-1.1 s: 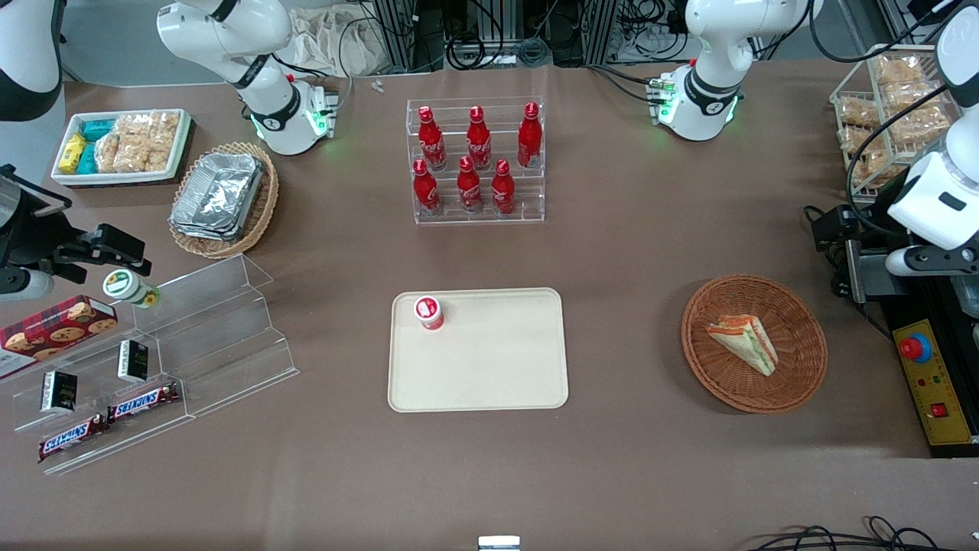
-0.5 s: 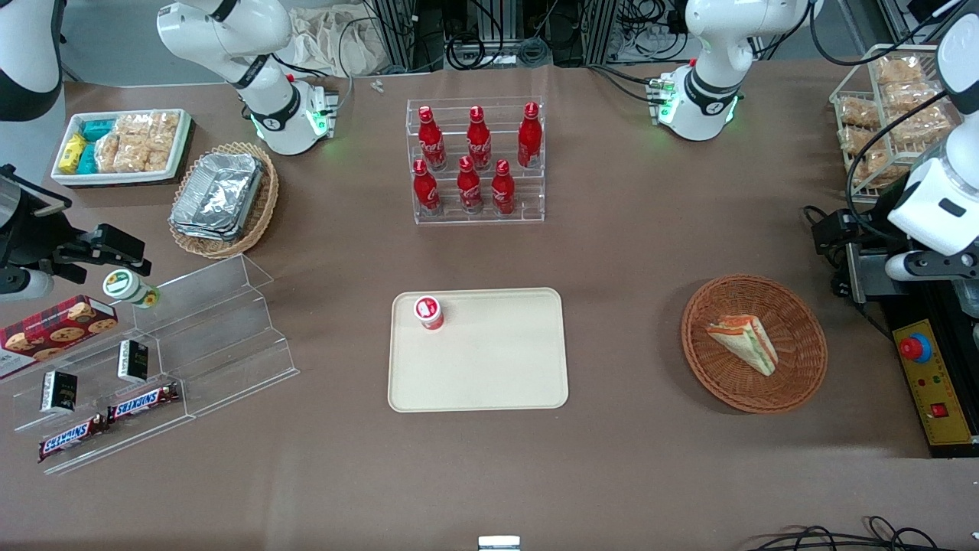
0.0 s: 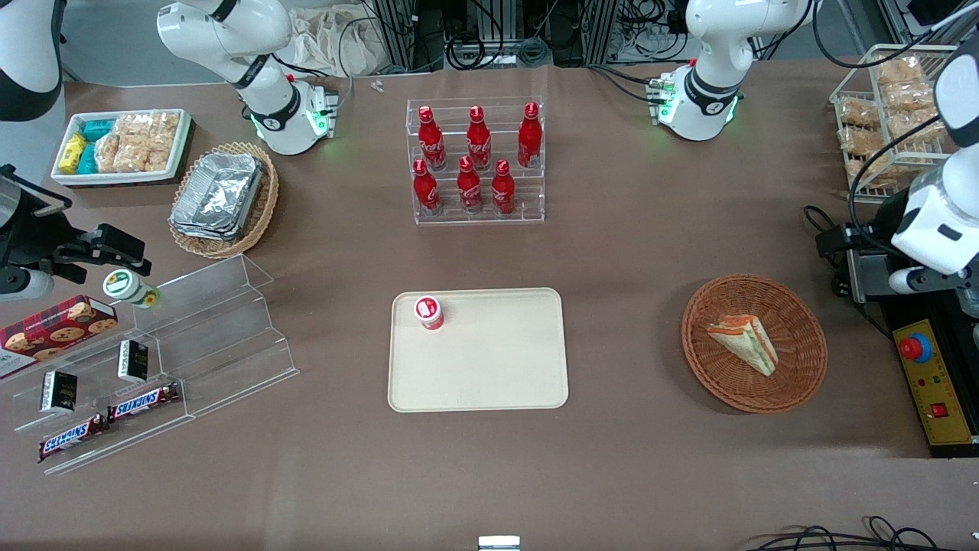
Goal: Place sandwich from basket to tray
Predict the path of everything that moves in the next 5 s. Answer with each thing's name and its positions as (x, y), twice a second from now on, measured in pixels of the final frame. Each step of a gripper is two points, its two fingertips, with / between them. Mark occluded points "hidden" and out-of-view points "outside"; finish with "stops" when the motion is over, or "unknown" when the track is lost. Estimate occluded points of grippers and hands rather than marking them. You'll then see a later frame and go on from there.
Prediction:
wrapped triangular sandwich: (743, 341) (743, 341) (743, 341) (743, 341) (743, 341) (753, 335) (768, 326) (764, 290) (683, 273) (592, 311) (543, 336)
gripper: (819, 253)/(877, 245) (792, 285)/(841, 270) (765, 323)/(802, 301) (749, 348)/(779, 321) (738, 354)/(766, 326) (741, 350)/(757, 334) (770, 335)/(776, 328) (774, 293)/(781, 288) (690, 272)/(699, 270) (572, 290)/(580, 291) (530, 329)/(537, 330)

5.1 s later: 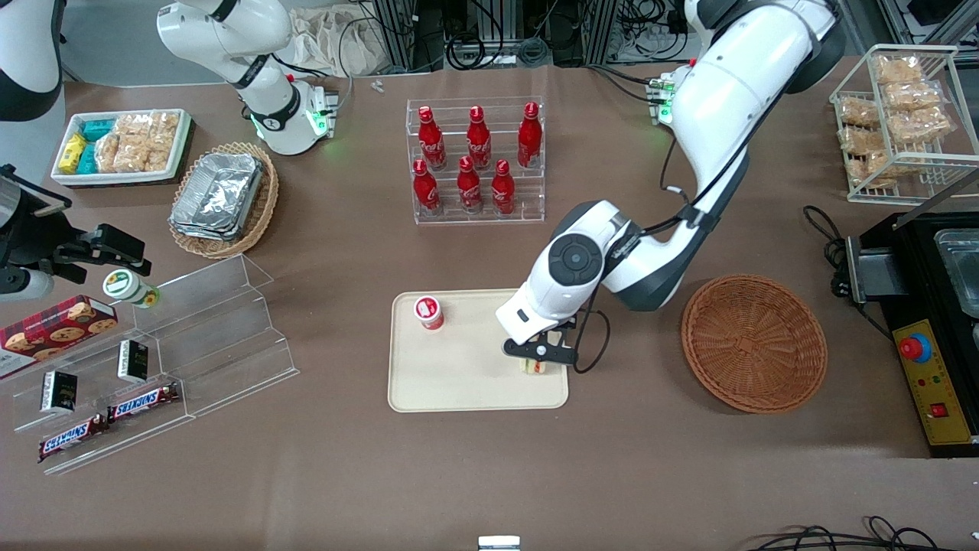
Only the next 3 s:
gripper: (527, 329)/(534, 330) (530, 330)/(539, 331) (528, 327)/(564, 332) (608, 288)/(663, 293) (753, 265)/(816, 263) (800, 266)/(863, 263) (834, 254)/(900, 249)

